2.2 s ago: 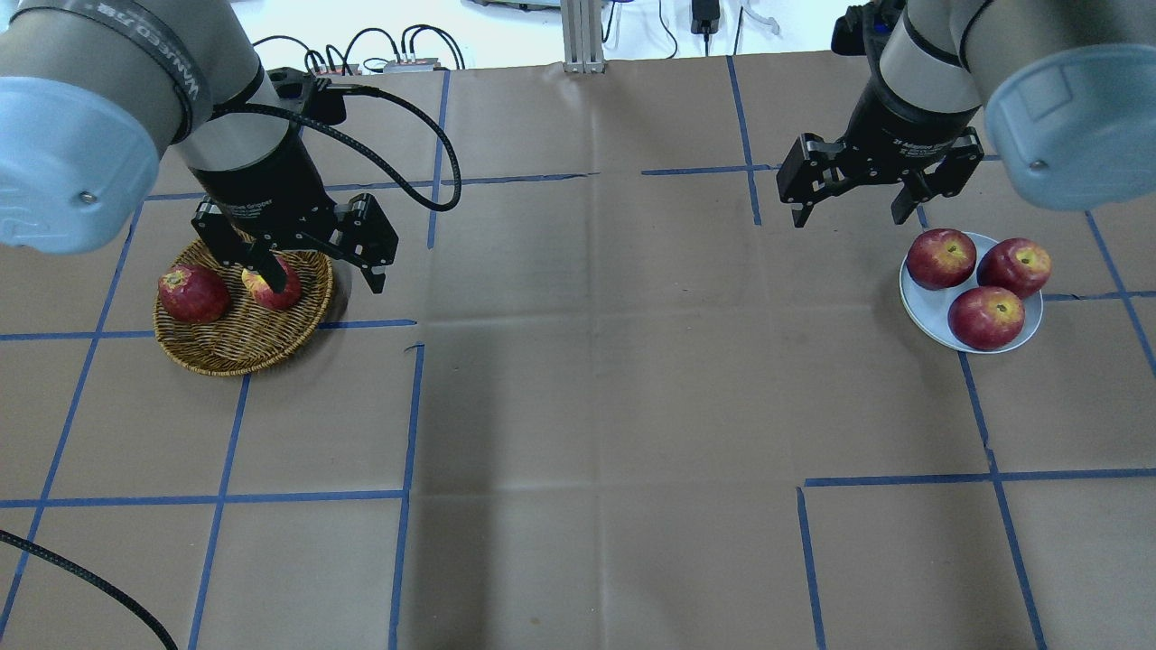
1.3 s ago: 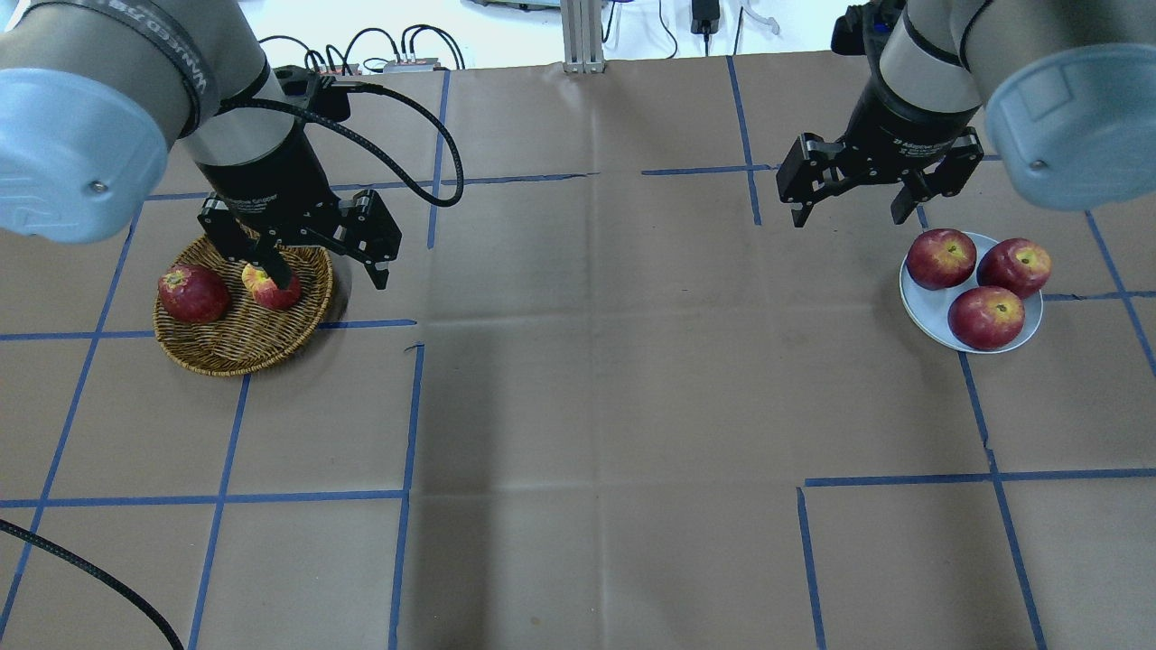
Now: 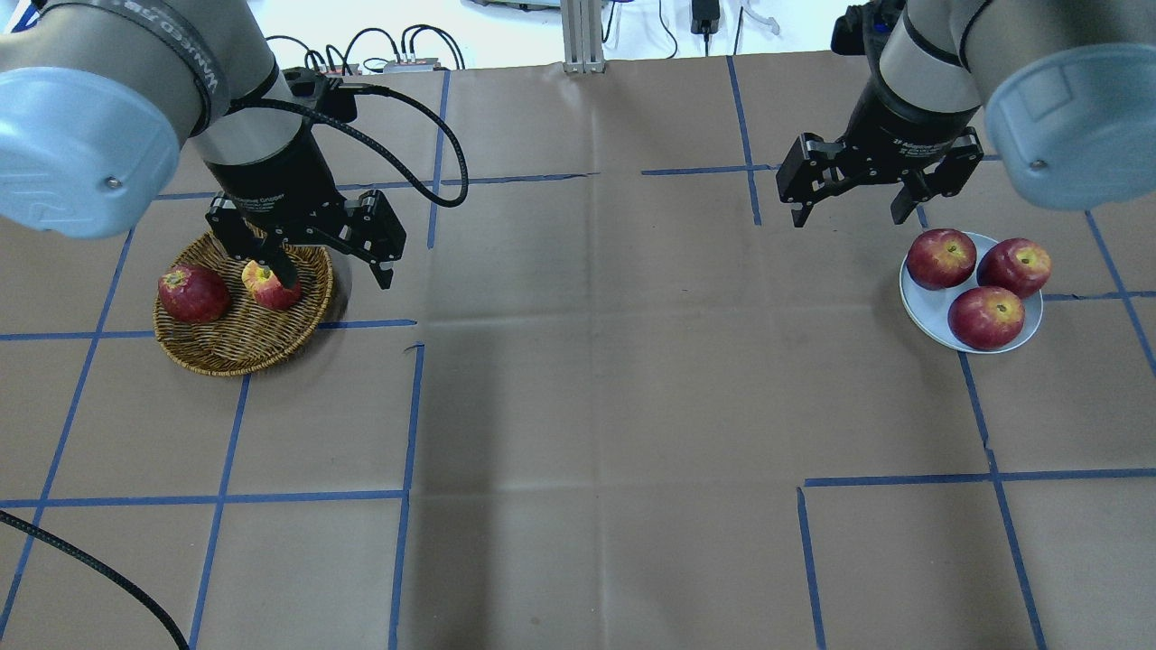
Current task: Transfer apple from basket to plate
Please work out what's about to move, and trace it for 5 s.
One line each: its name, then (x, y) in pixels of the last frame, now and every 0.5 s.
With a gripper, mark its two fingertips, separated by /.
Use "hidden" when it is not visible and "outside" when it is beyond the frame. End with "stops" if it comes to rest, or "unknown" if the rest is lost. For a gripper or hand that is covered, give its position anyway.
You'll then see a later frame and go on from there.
red-yellow apple: (271, 282) (271, 282) (271, 282) (271, 282) (271, 282) (271, 282) (271, 282) (271, 282) (280, 278) (352, 251) (451, 249)
robot's left gripper: (297, 281)/(384, 281) (297, 282)/(384, 283) (296, 285)/(383, 286) (289, 296)/(370, 305) (217, 278)/(283, 296) (209, 253)/(268, 274) (238, 245)/(290, 263) (254, 269)/(304, 286) (266, 281)/(301, 294) (296, 249)/(334, 256) (451, 251)/(492, 253)

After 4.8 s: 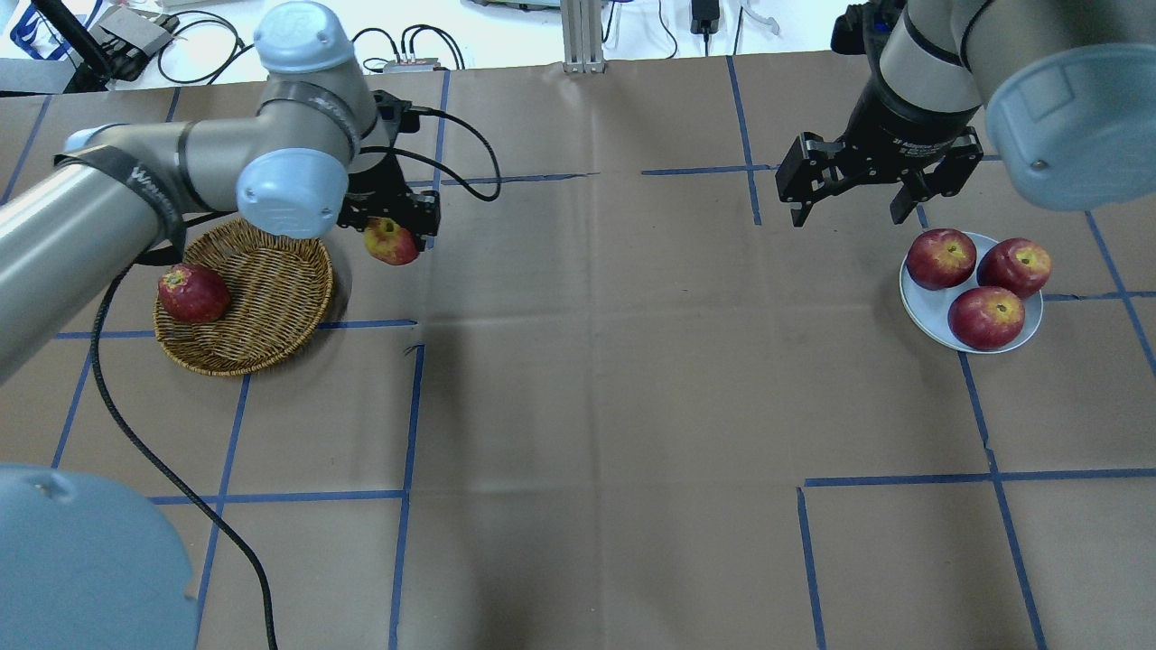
red-yellow apple: (392, 237) (524, 265) (584, 281) (593, 286) (594, 282) (594, 282) (594, 282) (594, 282) (594, 283) (593, 284) (635, 275)
robot's left gripper: (378, 241)/(419, 245) (527, 264)/(567, 265) (569, 285)/(608, 288) (569, 286)/(613, 288) (521, 252)/(586, 255) (367, 212)/(445, 219) (273, 216)/(370, 224) (273, 259)/(369, 267) (279, 272)/(373, 280) stops
robot's right gripper: (800, 218)/(891, 215) (800, 218)/(891, 216) (800, 219)/(891, 217) (802, 218)/(893, 215) (801, 209)/(893, 207) (779, 205)/(869, 204) (679, 214)/(761, 215) (603, 236)/(674, 238) (574, 258)/(638, 259) (571, 279)/(632, 279) (575, 286)/(618, 286)

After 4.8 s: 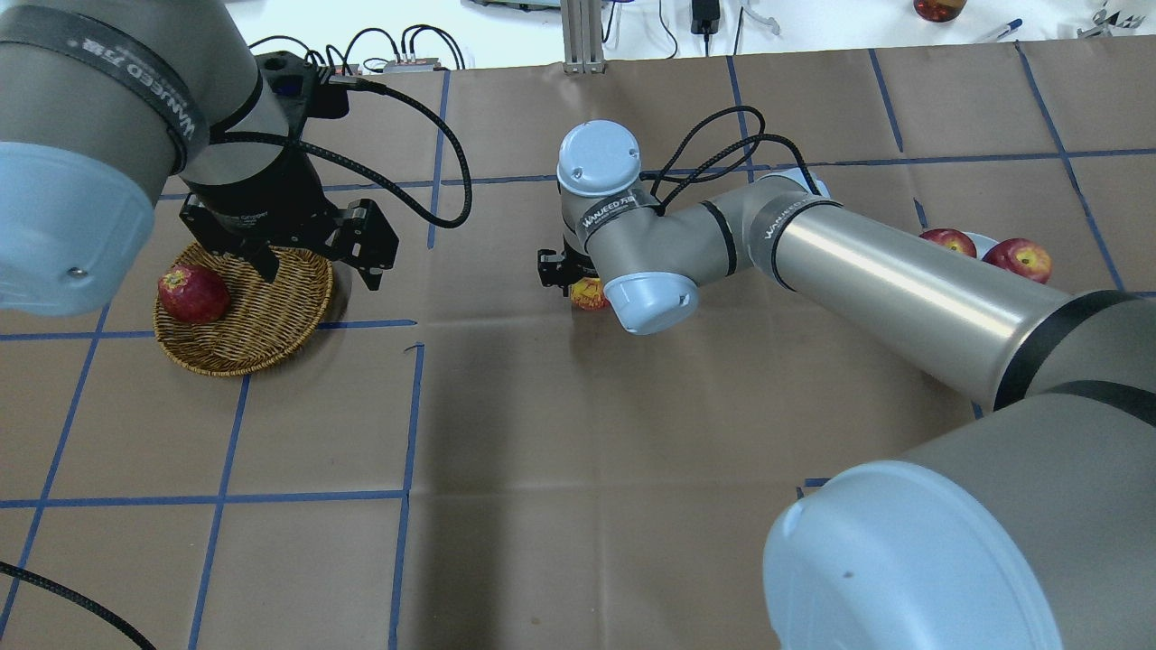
red-yellow apple: (592, 285) (688, 263) (783, 241) (878, 219) (1003, 234) (1023, 250) (1018, 255) (1012, 257) stops
robot's left gripper: (279, 273)/(373, 280) (279, 273)/(373, 280) (279, 273)/(373, 280) (279, 273)/(373, 281) (280, 272)/(374, 280) (282, 272)/(376, 280) (288, 268)/(380, 273) (295, 269)/(387, 274) (297, 255)/(389, 261) stops
robot's right gripper: (570, 286)/(626, 285) (580, 275)/(617, 275) (672, 227)/(714, 229) (846, 222)/(891, 219) (979, 240)/(1022, 232) (1003, 260)/(1043, 250) (994, 265)/(1033, 255) (987, 265)/(1042, 251) (987, 240)/(1057, 222) (936, 227)/(1019, 215) (838, 228)/(929, 222)

